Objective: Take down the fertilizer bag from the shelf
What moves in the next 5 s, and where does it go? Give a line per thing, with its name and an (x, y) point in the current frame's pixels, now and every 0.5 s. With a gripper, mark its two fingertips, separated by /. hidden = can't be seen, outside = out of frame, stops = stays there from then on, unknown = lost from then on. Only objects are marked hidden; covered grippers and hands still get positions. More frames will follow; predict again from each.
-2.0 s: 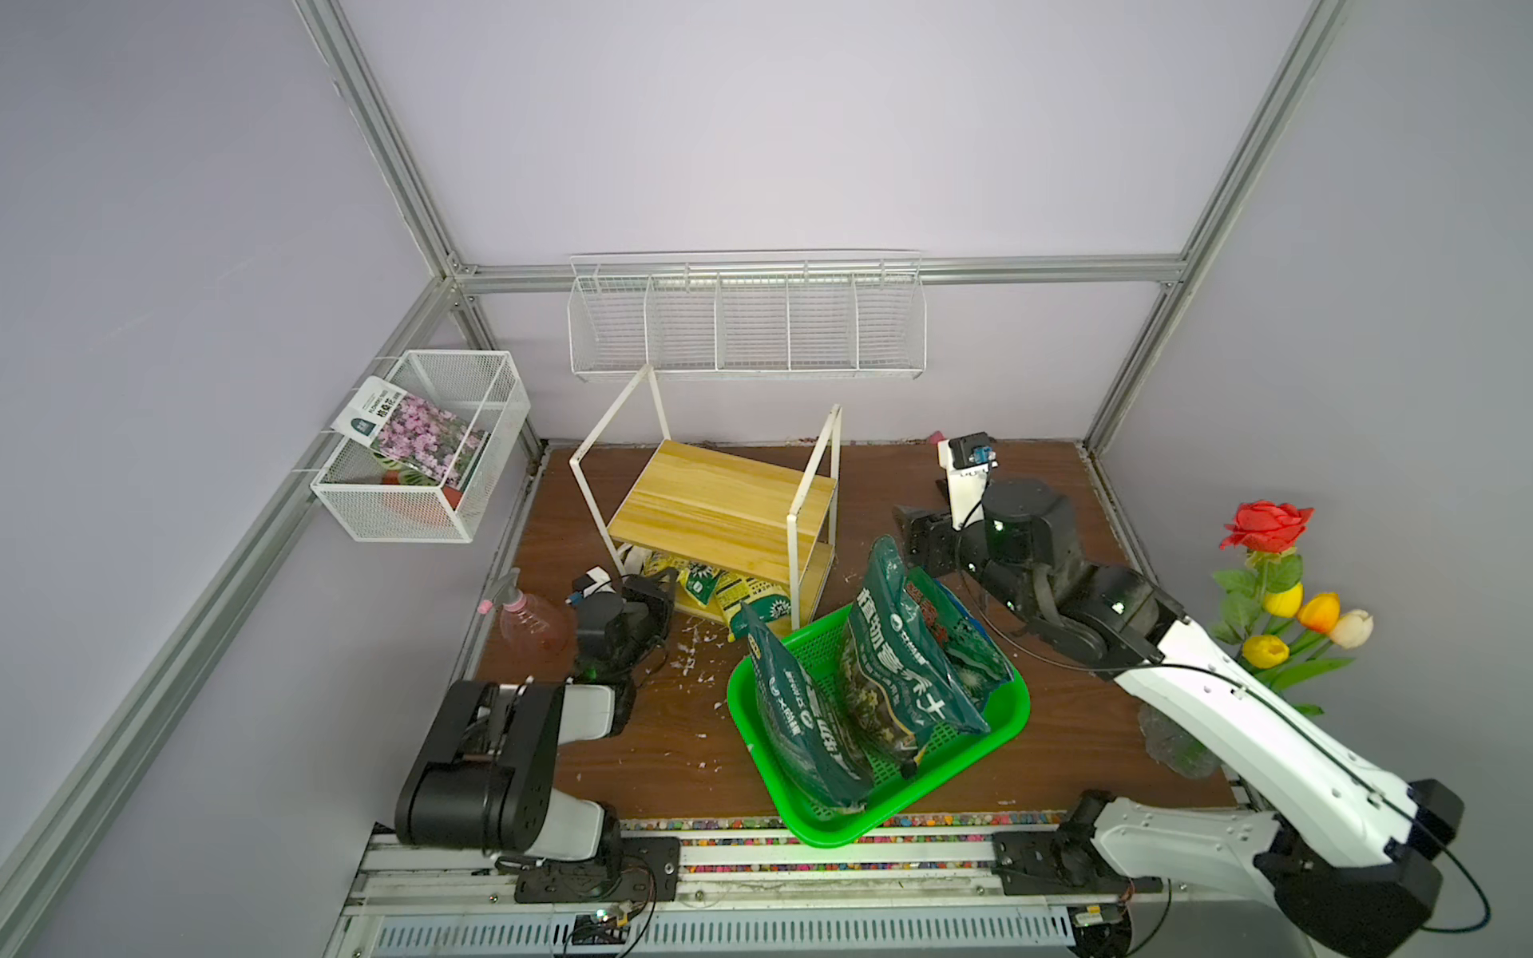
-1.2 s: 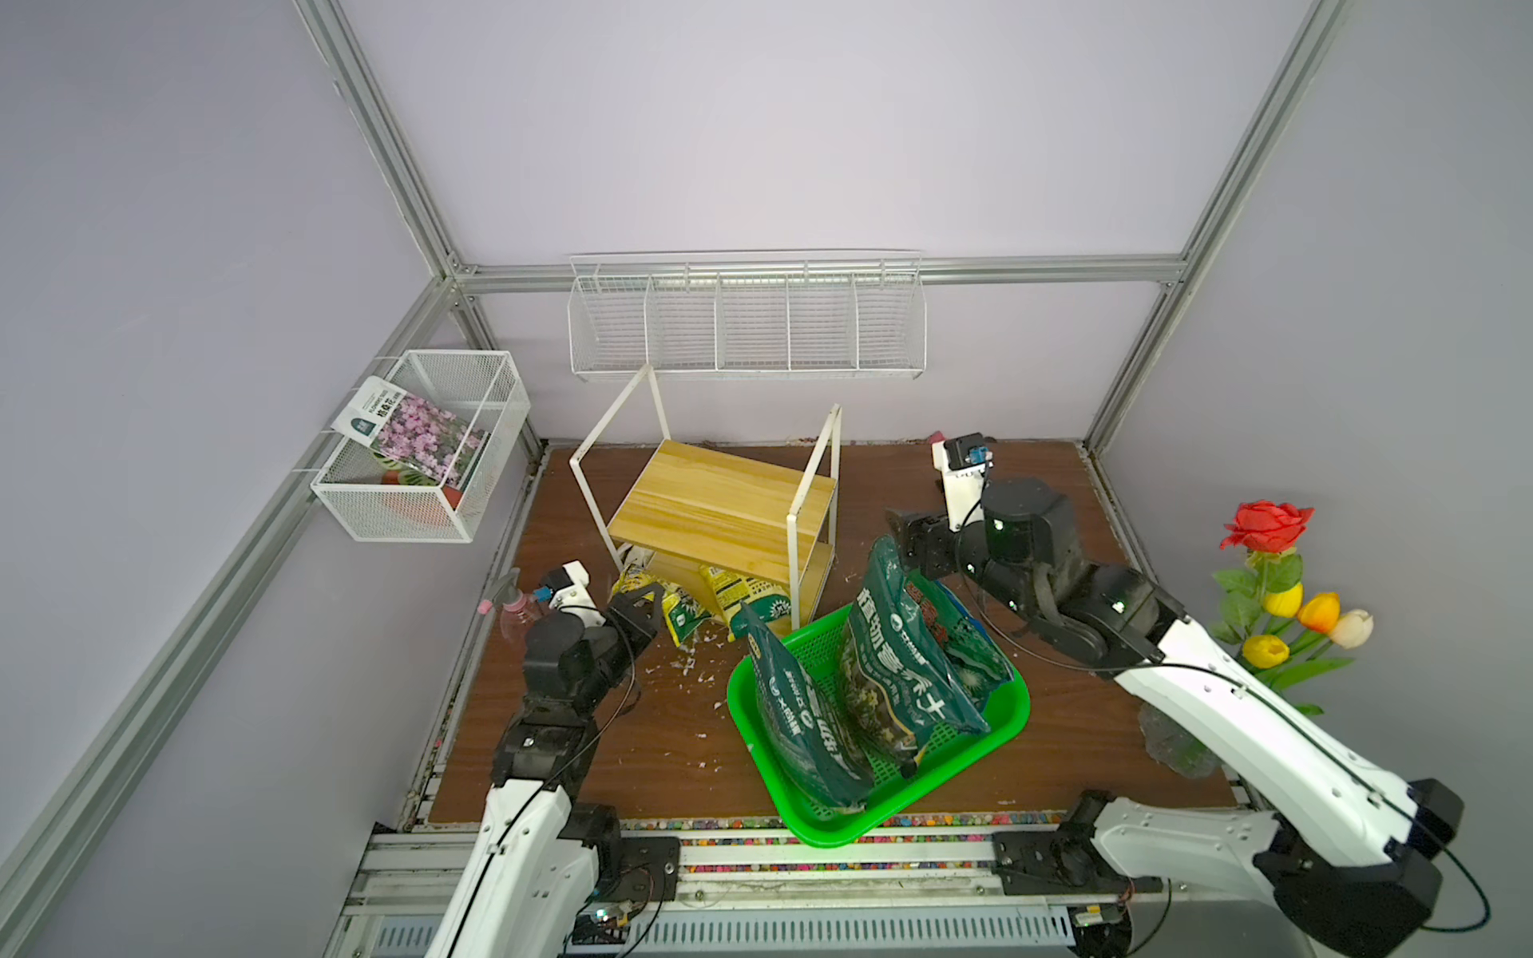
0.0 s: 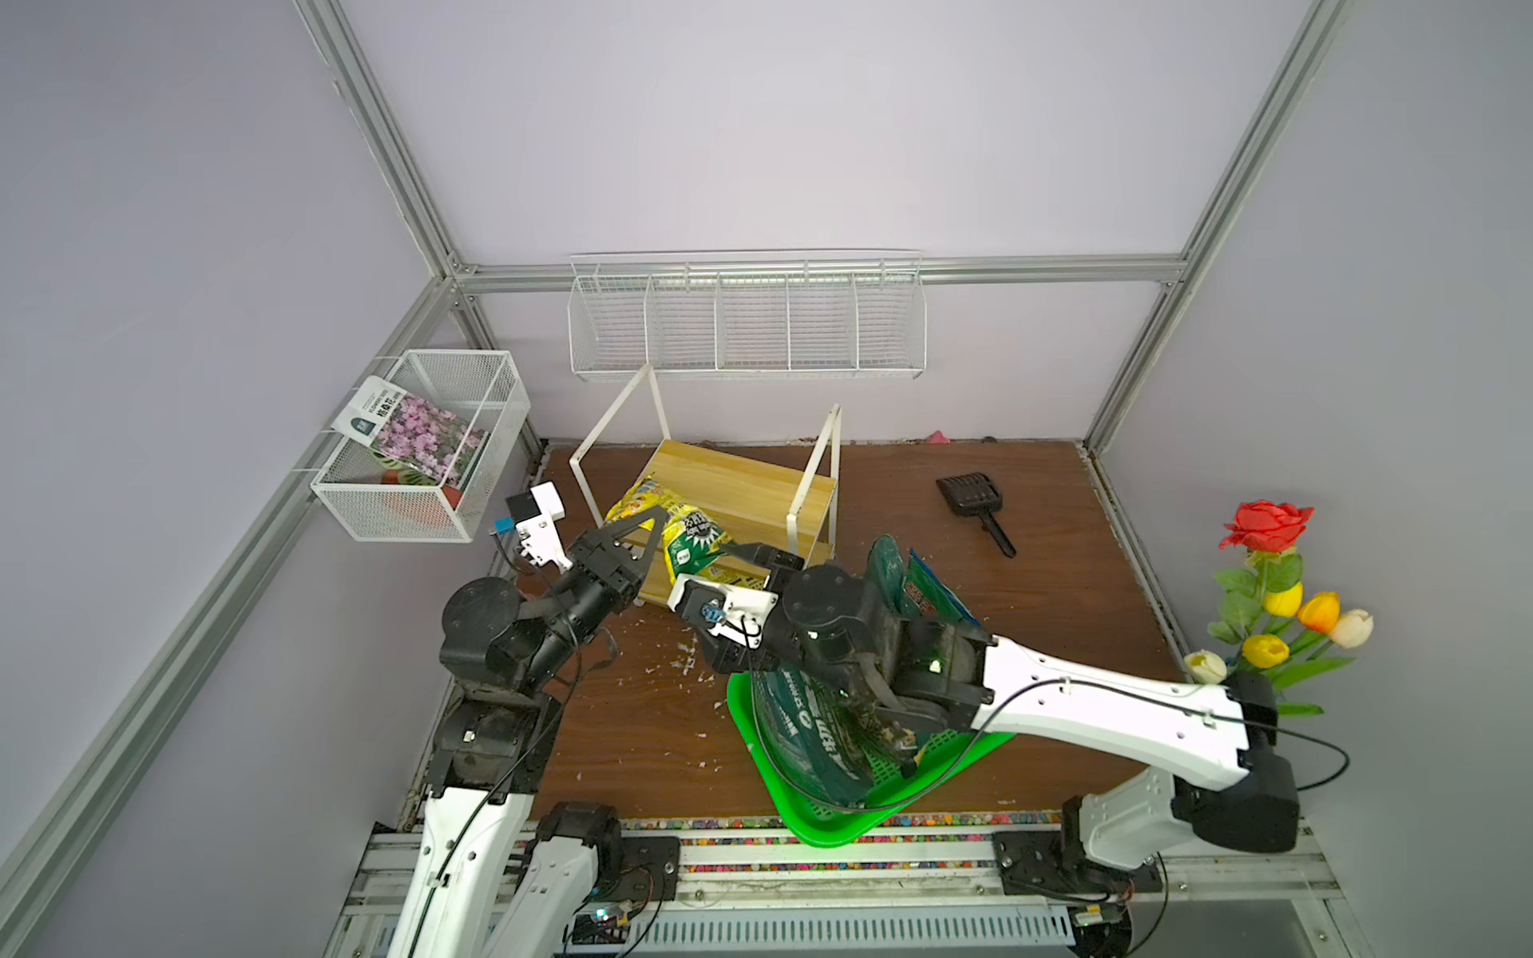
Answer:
yellow and green fertilizer bag: (668, 527) (668, 527) (663, 525) (662, 530) (703, 521) (801, 477) (868, 568) (867, 637) (854, 666) (833, 699) (833, 699)
robot's left gripper: (662, 511)/(662, 511) (660, 513)/(660, 513) (659, 512)/(659, 512) (658, 517)/(658, 517) (650, 526)/(652, 500) (638, 528)/(652, 502) (638, 529)/(665, 505) (633, 531)/(663, 507) (629, 539)/(662, 513) stops
robot's right gripper: (694, 618)/(723, 550) (696, 564)/(704, 549) (680, 569)/(697, 537) (689, 553)/(690, 552) (696, 551)/(697, 550) (832, 481)/(833, 480) (905, 564)/(906, 563) (892, 630)/(893, 629) (879, 664)/(880, 663) (855, 684)/(856, 683) (851, 693)/(853, 692)

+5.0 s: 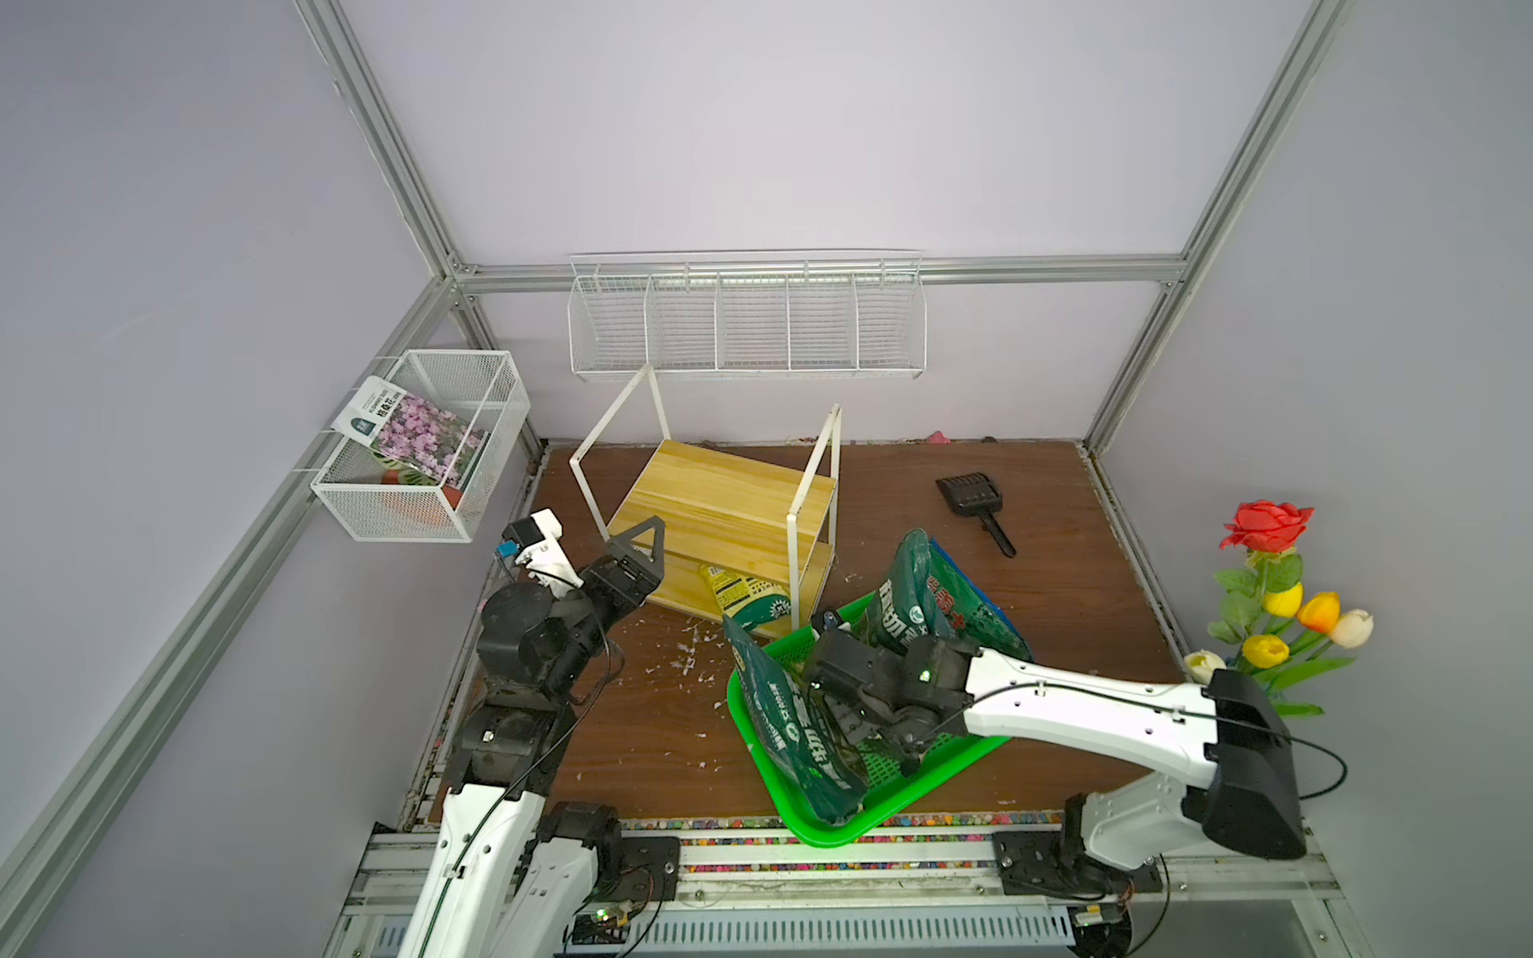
yellow and green fertilizer bag: (747, 599) (747, 599) (747, 599) (747, 599) (747, 599) (747, 599) (747, 599) (747, 599) (722, 601) (687, 594) (671, 570)
robot's left gripper: (624, 549)/(659, 522) (624, 566)/(659, 536) (662, 634)/(681, 607) (699, 635)/(717, 608) (714, 628)/(732, 604) (727, 625)/(738, 604) (731, 628)/(737, 616) (735, 616)/(737, 613) (720, 609)/(720, 608) (698, 601)/(699, 600) (673, 562)/(674, 561)
robot's right gripper: (851, 693)/(853, 692) (840, 626)/(864, 612) (873, 556)/(902, 543) (874, 546)/(903, 534) (875, 545)/(904, 532) (874, 546)/(903, 533) (875, 547)/(904, 534) (875, 547)/(904, 534) (879, 545)/(908, 533) (872, 550)/(900, 536) (805, 557)/(829, 531)

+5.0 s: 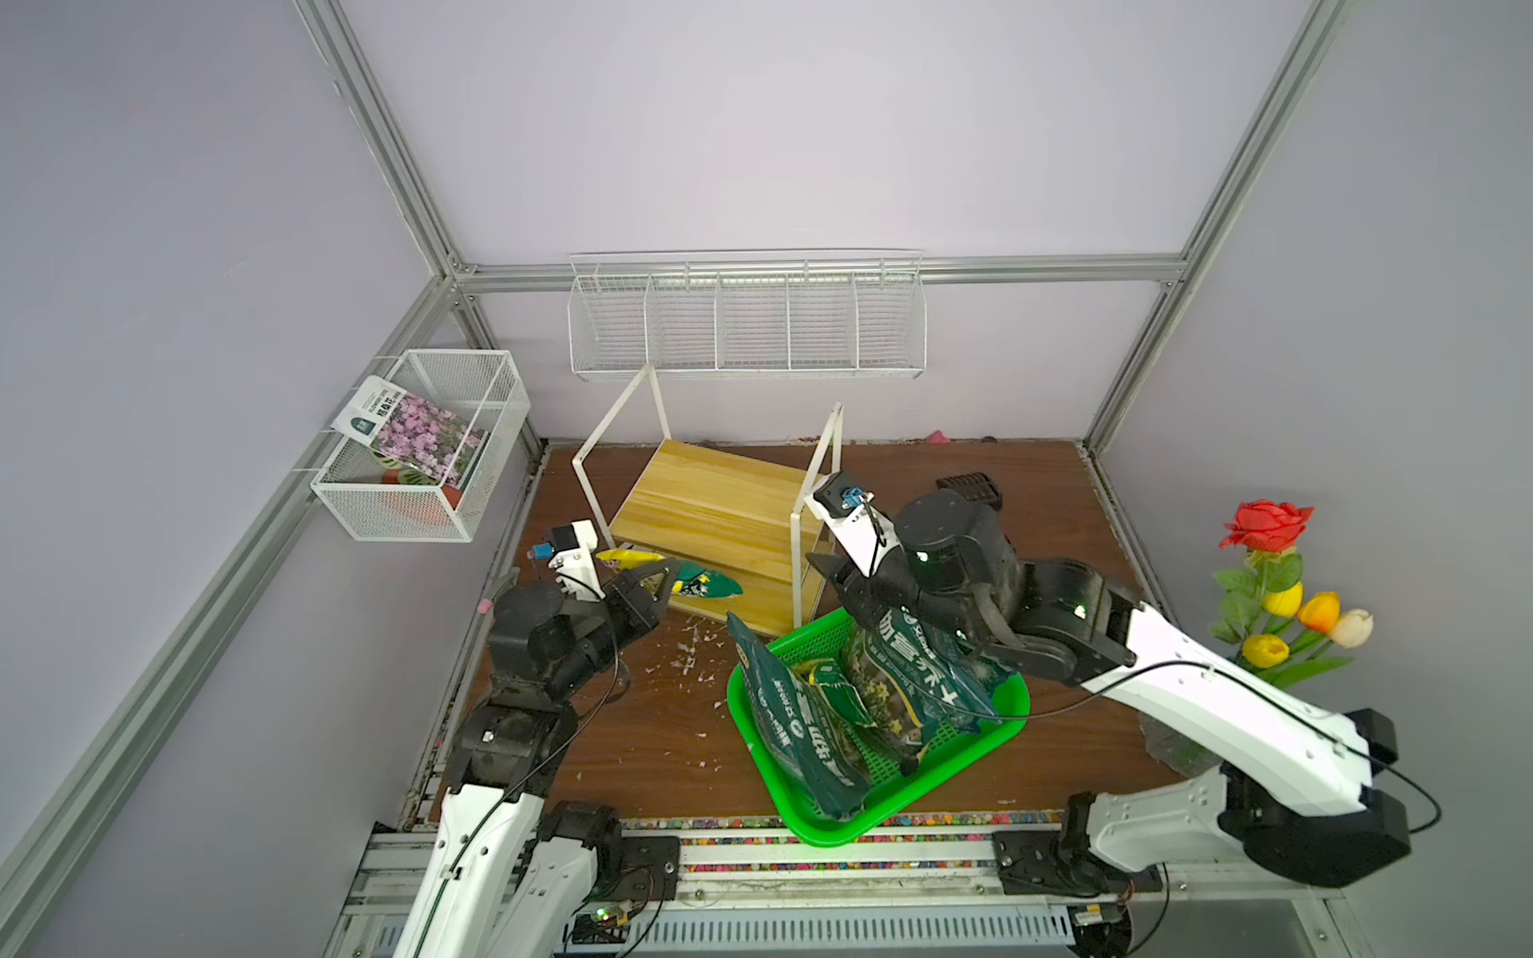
yellow and green fertilizer bag: (671, 572) (679, 542) (680, 536) (682, 538) (747, 517) (867, 568) (886, 661) (897, 704) (878, 720) (859, 714) (860, 716)
robot's left gripper: (673, 564)/(674, 564) (675, 528)/(676, 528) (686, 523)/(686, 522) (680, 517)/(688, 509) (653, 518)/(677, 500) (662, 540)/(690, 513) (668, 530)/(696, 500) (667, 530)/(695, 500) stops
robot's right gripper: (810, 557)/(835, 532) (727, 570)/(752, 530) (706, 552)/(717, 533) (710, 541)/(713, 535) (780, 526)/(785, 520) (907, 574)/(912, 569) (923, 658)/(927, 653) (934, 697)/(938, 692) (902, 710)/(906, 706) (865, 710)/(869, 706) (851, 696)/(862, 682)

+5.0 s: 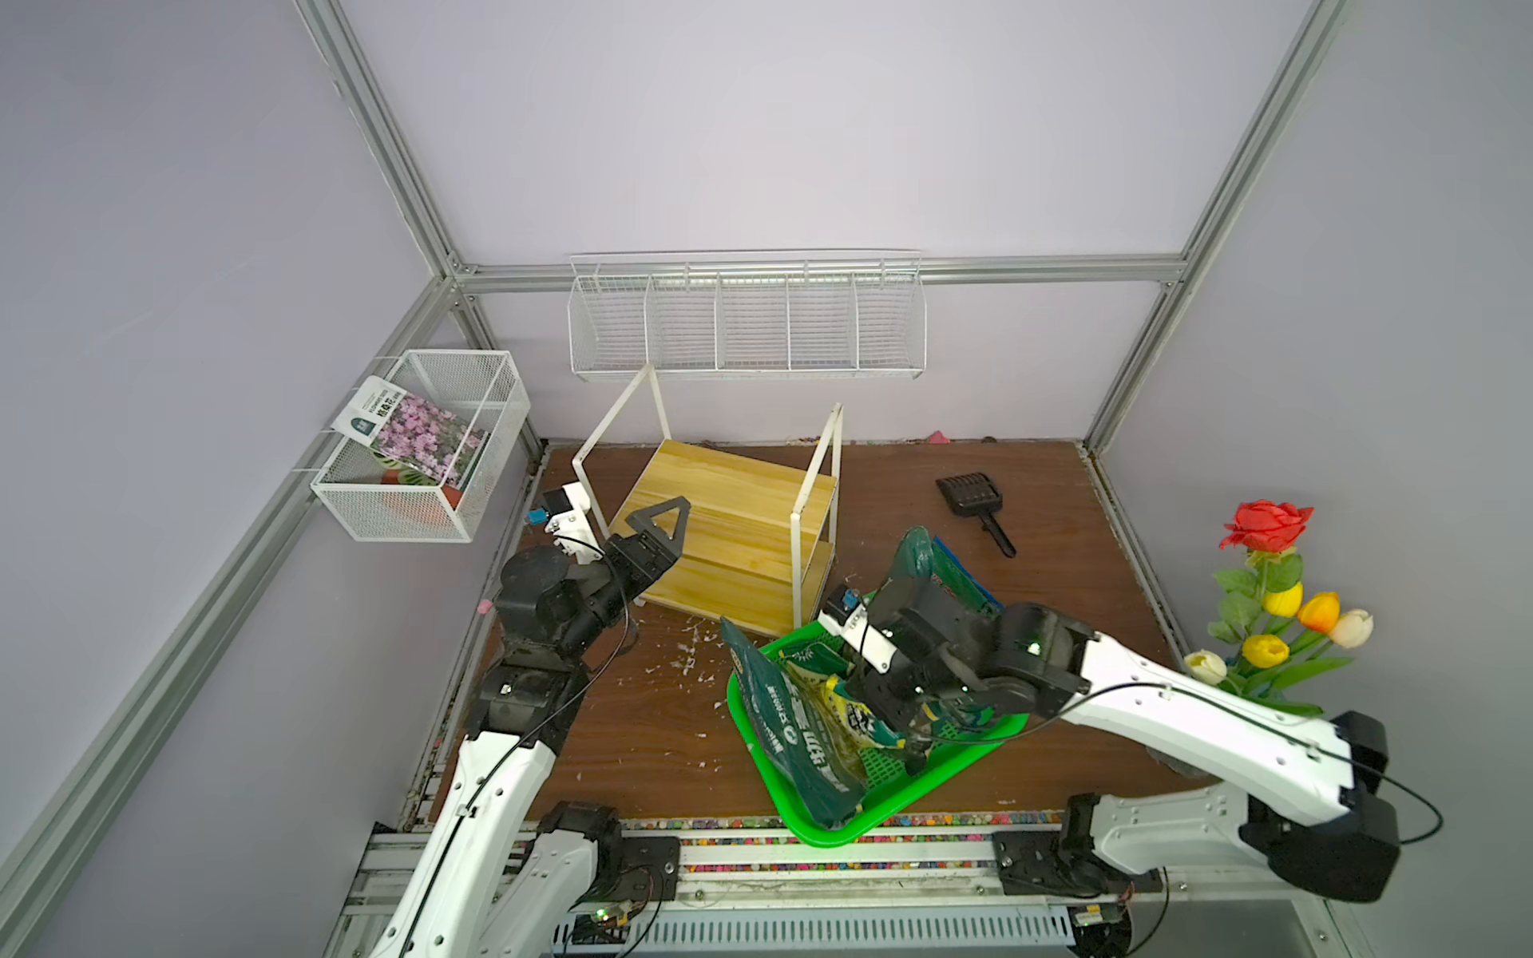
robot's left gripper: (655, 530)/(685, 503) (649, 534)/(684, 507) (604, 535)/(650, 508) (558, 578)/(617, 553) (552, 581)/(611, 560) (557, 577)/(615, 561) (559, 576)/(617, 562) (575, 581)/(635, 569) (571, 577)/(632, 564) (565, 569)/(625, 556) (591, 566)/(609, 562)
robot's right gripper: (850, 691)/(862, 676) (907, 562)/(933, 548) (995, 503)/(1030, 505) (1020, 552)/(1054, 557) (1001, 569)/(1032, 573) (1001, 565)/(1035, 566) (991, 568)/(1050, 571) stops

